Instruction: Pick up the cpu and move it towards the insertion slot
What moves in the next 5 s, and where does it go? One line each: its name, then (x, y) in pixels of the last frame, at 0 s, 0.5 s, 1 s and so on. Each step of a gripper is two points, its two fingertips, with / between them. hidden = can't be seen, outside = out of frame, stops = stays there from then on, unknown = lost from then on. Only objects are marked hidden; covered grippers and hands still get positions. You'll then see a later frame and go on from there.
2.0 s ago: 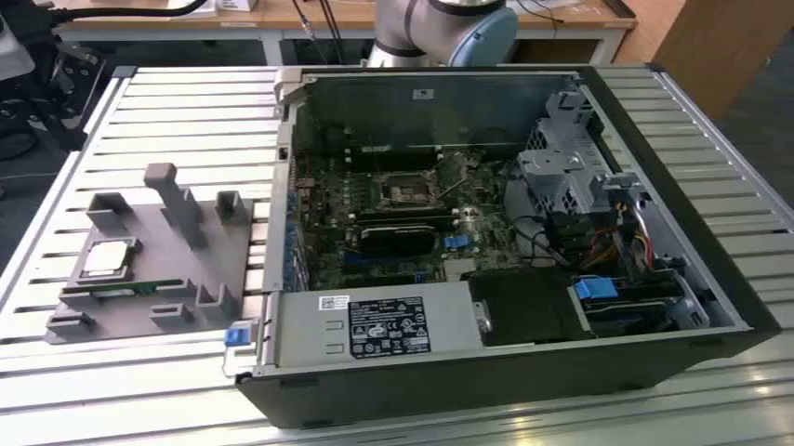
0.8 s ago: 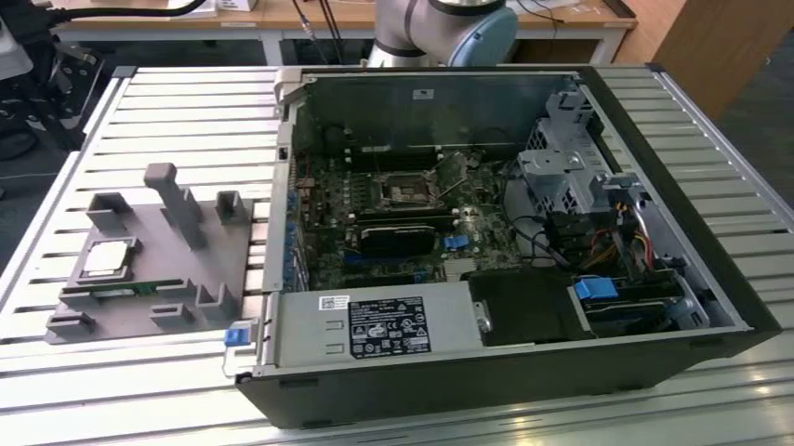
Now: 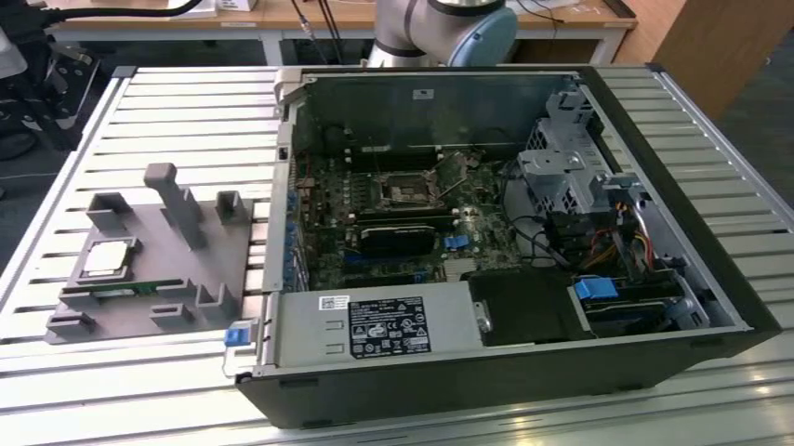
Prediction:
gripper: (69, 143)/(68, 143) (66, 143)/(66, 143) (64, 143)/(63, 143) (62, 143)/(61, 143) (60, 143)/(60, 143) (59, 143)/(58, 143) (57, 143)/(57, 143) (56, 144)/(55, 144) (54, 144)/(54, 144) stops

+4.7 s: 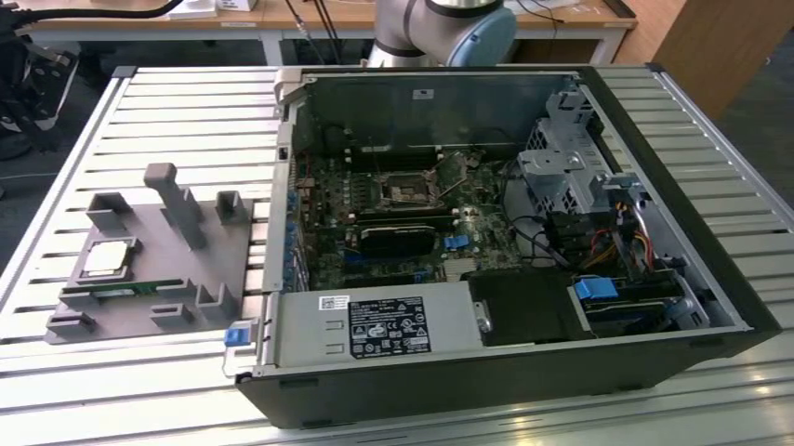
gripper: (50, 144)/(50, 144) (46, 144)/(46, 144) (41, 147)/(40, 147) (40, 148)/(40, 148) (40, 150)/(39, 150) (40, 153)/(40, 153) (42, 157)/(41, 157) (46, 161)/(41, 161) (58, 165)/(34, 166) (65, 168)/(31, 170) (68, 172)/(34, 174)

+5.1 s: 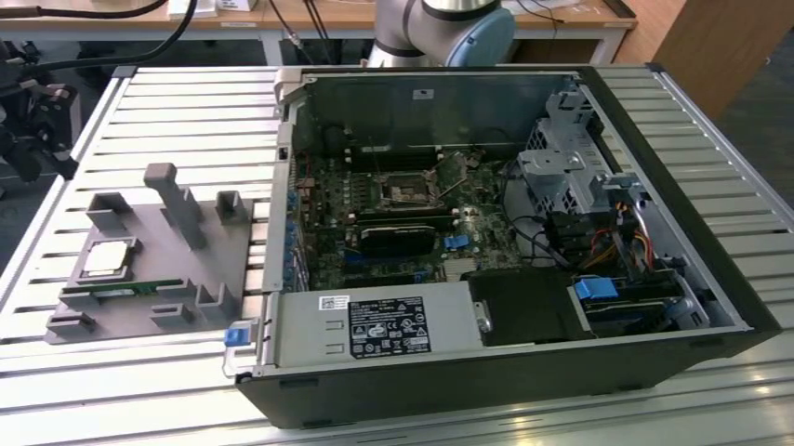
gripper: (68, 172)/(34, 174) (70, 175)/(36, 177) (71, 178)/(38, 180) (73, 181)/(40, 183) (76, 186)/(44, 188) (78, 190)/(46, 191) (80, 193)/(48, 194) (82, 195)/(50, 197) (90, 196)/(43, 199) (96, 196)/(36, 200) (99, 200)/(39, 203)

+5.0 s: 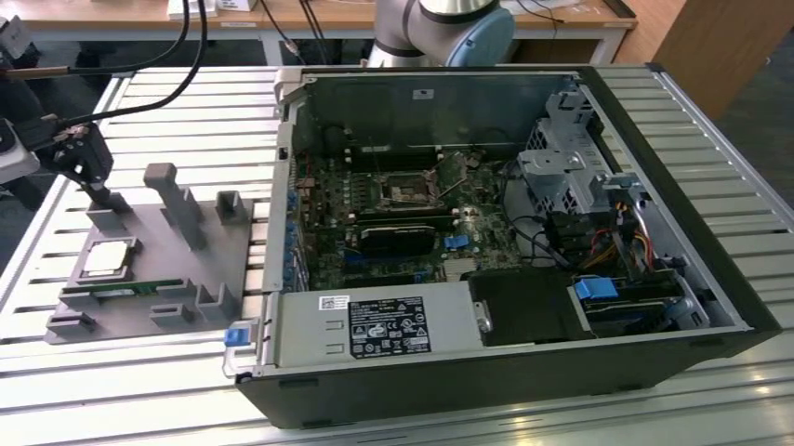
gripper: (99, 200)/(39, 203) (101, 202)/(41, 206) (102, 203)/(42, 207) (103, 204)/(44, 208) (104, 205)/(45, 209) (105, 207)/(46, 211) (105, 208)/(47, 212) (106, 209)/(48, 213) stops

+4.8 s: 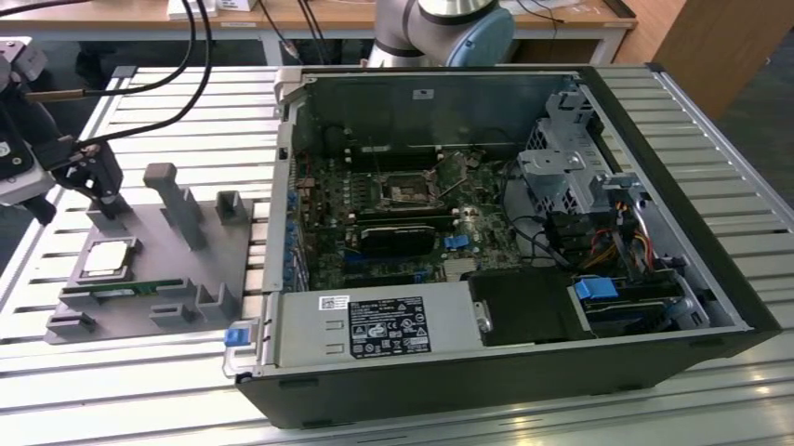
gripper: (109, 213)/(51, 217) (110, 215)/(53, 219) (112, 217)/(55, 221) (113, 219)/(56, 223) (114, 222)/(58, 226) (116, 226)/(60, 230) (118, 229)/(62, 232) (118, 230)/(63, 234) (119, 231)/(64, 235) (120, 234)/(65, 239) (121, 239)/(67, 243)

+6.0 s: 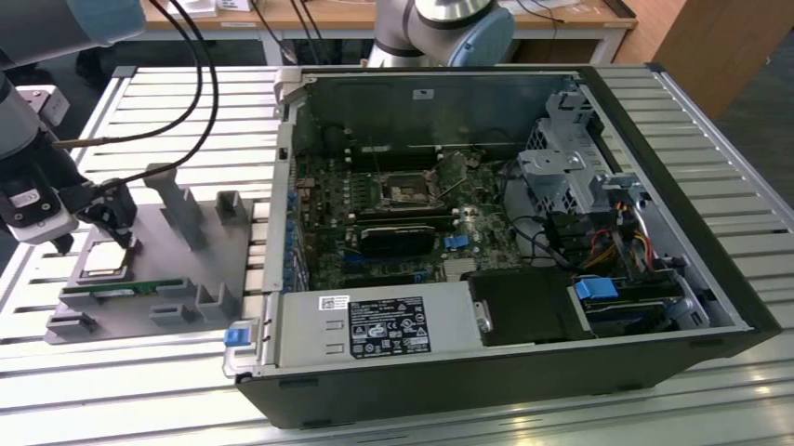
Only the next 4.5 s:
gripper: (123, 242)/(69, 246) (125, 244)/(72, 248) (127, 248)/(74, 252) (128, 250)/(76, 254) (130, 252)/(78, 256) (131, 255)/(79, 260) (128, 257)/(83, 261) stops

